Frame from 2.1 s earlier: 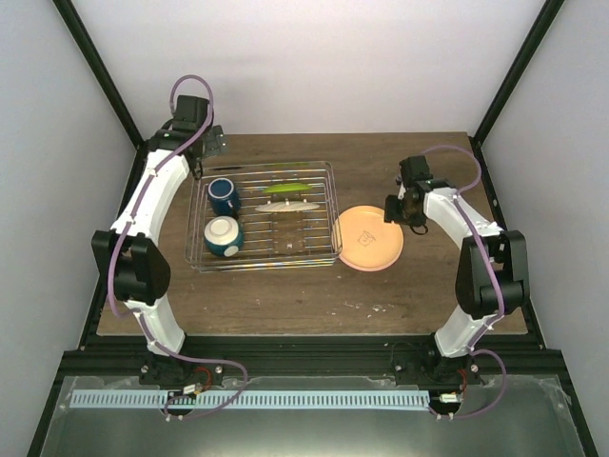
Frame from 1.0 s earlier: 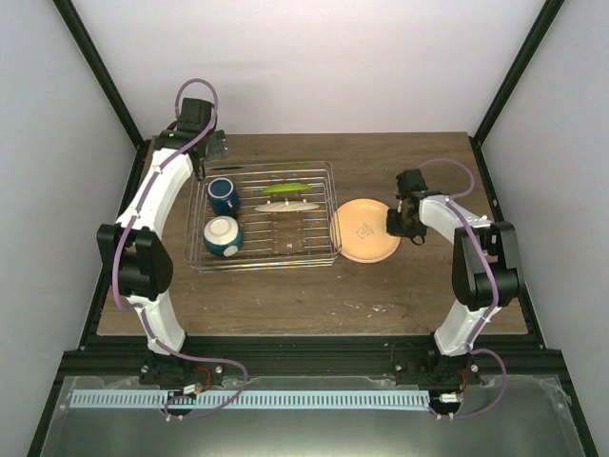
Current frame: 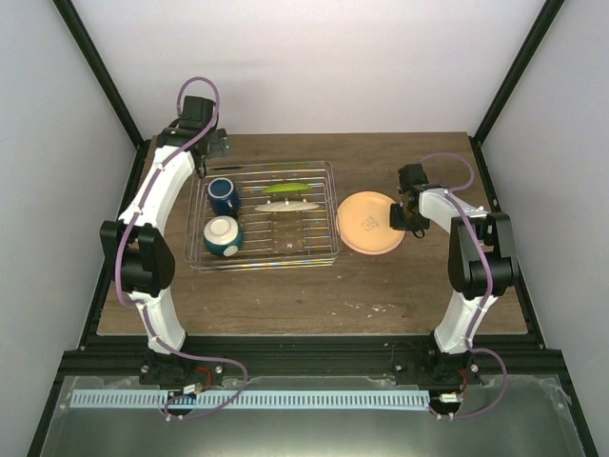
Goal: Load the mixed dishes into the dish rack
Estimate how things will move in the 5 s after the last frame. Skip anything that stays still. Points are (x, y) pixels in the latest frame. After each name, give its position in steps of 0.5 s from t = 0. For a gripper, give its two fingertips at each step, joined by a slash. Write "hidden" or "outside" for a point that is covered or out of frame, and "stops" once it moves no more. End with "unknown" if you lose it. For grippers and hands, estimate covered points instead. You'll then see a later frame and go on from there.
orange plate: (371, 223) (372, 221) (374, 223) (384, 220) (394, 219) (394, 219) (395, 219) (395, 213) (398, 190) (386, 162) (360, 164)
pink plate: (371, 225) (372, 223) (374, 225) (384, 222) (394, 221) (394, 221) (394, 221) (392, 216) stops
robot's right gripper: (402, 226)/(406, 226) (403, 227)/(406, 227) (407, 224)/(410, 224) (419, 219)/(421, 219) (424, 218)/(432, 219) (425, 221)/(432, 221) (429, 220)/(429, 220) (430, 213)/(431, 213) (434, 183)/(434, 183) (432, 156)/(432, 156) (383, 146)/(383, 146)

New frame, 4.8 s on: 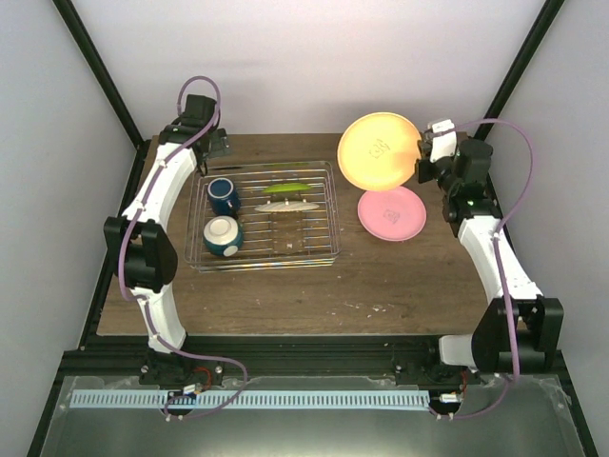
orange plate: (380, 151) (337, 179) (307, 197) (301, 186) (299, 168) (317, 146) (330, 141) (343, 136) (334, 165) (323, 195) (310, 194)
robot's left gripper: (184, 153)/(219, 145) (177, 150)/(213, 141) (174, 156)/(210, 146) (168, 156)/(204, 145) (168, 154)/(204, 144) (203, 192)/(237, 189) (234, 225)/(266, 225) (240, 207)/(271, 209) (242, 194)/(273, 197) stops
robot's right gripper: (420, 142)/(421, 142) (361, 157)/(362, 156) (337, 171)/(337, 171) (331, 158)/(331, 158) (329, 146)/(329, 145) (355, 121)/(355, 121) (370, 116)/(370, 115) (384, 117)/(385, 117) (375, 154)/(375, 154) (358, 178)/(359, 177) (347, 179)/(347, 179)

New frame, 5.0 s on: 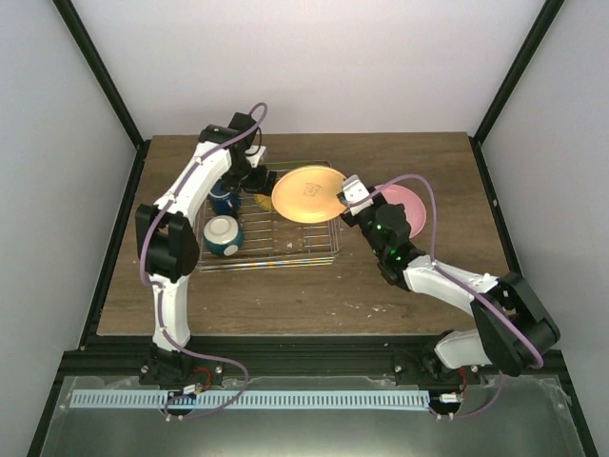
orange plate: (310, 194) (303, 198) (295, 201) (285, 201) (282, 199) (285, 199) (285, 206) (282, 218) (280, 231) stops
robot's left gripper: (239, 191)/(271, 195) (236, 191)/(268, 194) (219, 181)/(252, 179) (209, 164)/(244, 162) (206, 164)/(241, 161) (206, 163)/(241, 161) (205, 166)/(240, 164) (204, 166)/(239, 164) (203, 165)/(238, 162) (217, 159)/(252, 159) (255, 142)/(289, 146)
robot's right gripper: (346, 179)/(347, 179) (341, 186)/(341, 186) (329, 186)/(329, 186) (317, 184)/(317, 183) (315, 181)/(315, 181) (325, 186)/(325, 185) (324, 191)/(324, 190) (315, 211)/(320, 207) (310, 232)/(325, 216) (320, 255)/(344, 227) (368, 196)/(401, 194)

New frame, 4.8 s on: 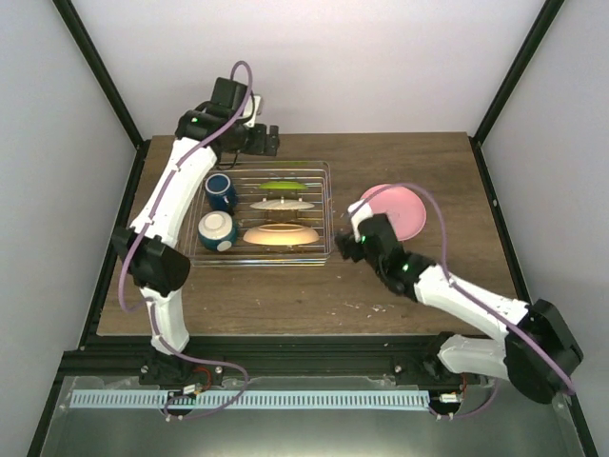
orange plate: (281, 234) (281, 234) (281, 234) (281, 234) (281, 234) (281, 232) (283, 224) (285, 216) stops
pink plate: (392, 212) (392, 212) (392, 212) (390, 210) (385, 205) (386, 205) (385, 205) (378, 207) (358, 218) (334, 223) (327, 205)
beige and yellow plate: (283, 205) (283, 205) (283, 205) (283, 205) (283, 205) (283, 205) (283, 202) (284, 197) (284, 195) stops
robot's left gripper: (243, 141)/(278, 143) (264, 149)/(297, 155) (273, 173)/(304, 185) (255, 179)/(288, 191) (237, 237)/(271, 246) (230, 251)/(265, 259) (227, 229)/(262, 238) (231, 219)/(265, 229) stops
robot's right gripper: (340, 231)/(371, 216) (402, 195)/(432, 203) (418, 210)/(444, 219) (418, 216)/(421, 217) (416, 210)/(418, 211) (415, 206)/(416, 206) (423, 202)/(425, 202) (409, 203)/(410, 203) (395, 200)/(396, 199) (363, 203)/(364, 202) (361, 181)/(362, 180)

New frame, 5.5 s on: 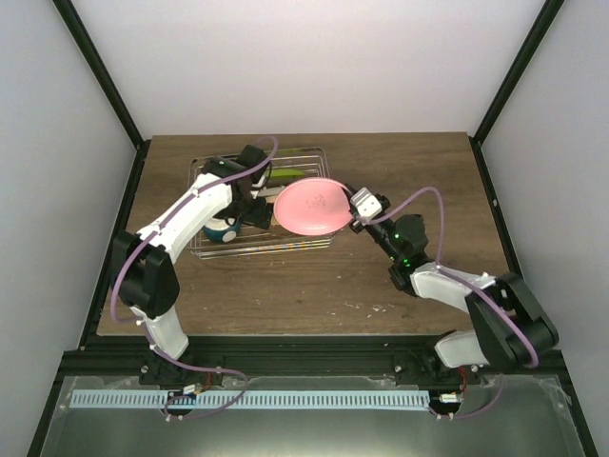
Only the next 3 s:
pink plate: (313, 207) (303, 203) (301, 204) (296, 208) (287, 222) stops
robot's left gripper: (230, 216)/(265, 224) (226, 215)/(261, 224) (227, 216)/(262, 224) (226, 214)/(262, 223) (230, 197)/(267, 202) (235, 192)/(271, 198) (228, 179)/(264, 181)
robot's right gripper: (345, 186)/(346, 185) (334, 190)/(335, 189) (332, 192)/(333, 191) (325, 197)/(326, 196) (307, 217)/(309, 213) (291, 239)/(307, 208) (308, 236)/(332, 205)

